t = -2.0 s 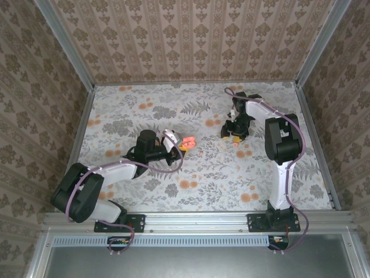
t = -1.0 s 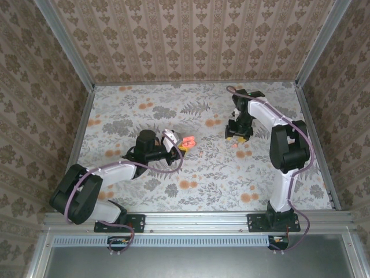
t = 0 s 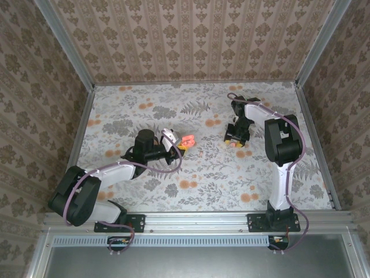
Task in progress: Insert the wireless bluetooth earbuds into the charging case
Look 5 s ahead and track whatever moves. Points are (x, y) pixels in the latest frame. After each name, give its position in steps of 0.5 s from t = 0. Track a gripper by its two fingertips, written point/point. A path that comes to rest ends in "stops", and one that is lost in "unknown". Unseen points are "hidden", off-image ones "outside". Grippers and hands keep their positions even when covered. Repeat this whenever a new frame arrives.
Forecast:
pink rectangular charging case: (187, 142) (187, 142) (187, 141) (187, 141) (186, 141) (188, 142) (191, 142) (199, 142) (202, 139) stops
robot's left gripper: (186, 145)/(187, 147) (185, 145)/(186, 148) (185, 145)/(186, 148) (185, 144)/(186, 147) (184, 144)/(186, 147) (184, 144)/(186, 147) (189, 146)/(191, 149) (199, 146)/(201, 148) (201, 143)/(202, 145) stops
robot's right gripper: (228, 144)/(236, 146) (224, 139)/(232, 142) (226, 141)/(235, 143) (225, 140)/(232, 143) (226, 141)/(230, 143) (226, 141)/(230, 142) (221, 137)/(225, 138) (216, 135)/(219, 135) (213, 136)/(216, 135) (211, 135)/(214, 135) (209, 136)/(212, 135)

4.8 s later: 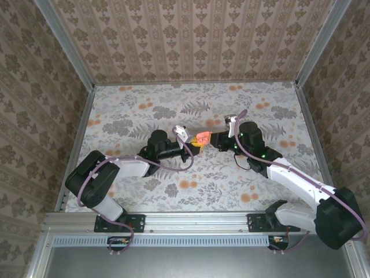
robot's right gripper: (209, 135)/(213, 135) (208, 136)/(212, 136) (208, 136)/(212, 135) (206, 137)/(210, 136) (203, 137)/(211, 135) (202, 136)/(211, 133) (204, 134)/(214, 131) (214, 135)/(227, 122) (217, 149)/(221, 132) (215, 151)/(216, 138) (213, 151)/(213, 139)

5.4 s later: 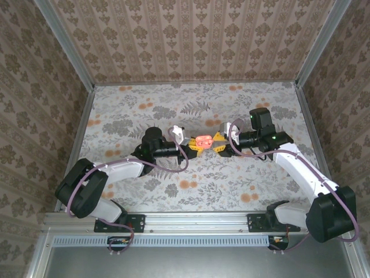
pink rectangular charging case: (203, 142) (204, 142) (204, 141) (203, 140) (201, 137) (201, 135) (201, 135) (200, 135) (200, 135) (201, 136) (202, 137)
robot's left gripper: (202, 145)/(203, 149) (202, 146)/(203, 149) (202, 145)/(203, 148) (202, 144)/(202, 147) (200, 140)/(201, 143) (200, 140)/(201, 143) (200, 139)/(201, 142) (200, 139)/(201, 142) (199, 138)/(201, 141) (199, 138)/(200, 141) (202, 141)/(203, 144)
robot's right gripper: (213, 149)/(213, 140) (212, 147)/(213, 140) (212, 145)/(213, 140) (212, 144)/(213, 139) (212, 144)/(212, 140) (211, 140)/(211, 136) (209, 140)/(209, 137) stops

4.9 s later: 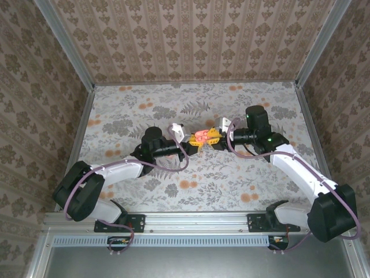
robot's right gripper: (206, 141)/(207, 135) (208, 144)/(208, 139) (208, 145)/(209, 139) (213, 144)/(214, 137) (211, 146)/(212, 139) (210, 146)/(211, 139) (212, 146)/(213, 137) (213, 149)/(217, 131) (205, 149)/(206, 134) (206, 147)/(206, 137) (218, 149)/(219, 137)

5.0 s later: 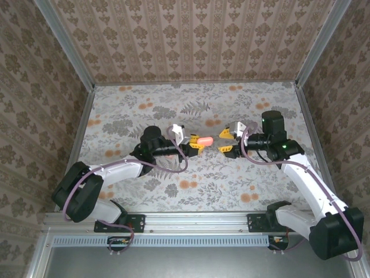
pink rectangular charging case: (205, 142) (205, 142) (205, 142) (206, 143) (215, 145) (222, 145) (224, 144) (225, 142) (228, 141) stops
robot's left gripper: (203, 143)/(204, 146) (204, 143)/(204, 146) (204, 144)/(204, 147) (204, 143)/(205, 148) (196, 138)/(201, 152) (183, 140)/(191, 150) (177, 142)/(187, 152) (176, 140)/(185, 150) stops
robot's right gripper: (218, 148)/(219, 137) (212, 149)/(212, 138) (209, 146)/(209, 139) (209, 146)/(208, 141) (217, 148)/(217, 144) (226, 145)/(228, 143) (227, 141)/(228, 140) (228, 142)/(230, 142) (229, 141)/(232, 141) (230, 141)/(234, 141) (231, 140)/(236, 140)

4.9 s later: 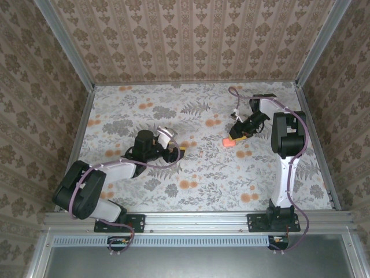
robot's left gripper: (176, 139)/(185, 149) (177, 137)/(186, 146) (175, 126)/(186, 133) (161, 131)/(175, 129) (158, 143)/(174, 138) (160, 152)/(175, 150) (161, 156)/(175, 155) (162, 157)/(174, 156) (164, 157)/(174, 156) (165, 157)/(174, 157) (172, 158)/(179, 162)
robot's right gripper: (231, 140)/(236, 140) (232, 139)/(237, 138) (233, 130)/(241, 129) (212, 133)/(224, 133) (209, 141)/(220, 142) (211, 142)/(222, 143) (212, 142)/(223, 144) (213, 143)/(224, 144) (214, 143)/(225, 144) (213, 145)/(224, 147) (209, 148)/(218, 148)

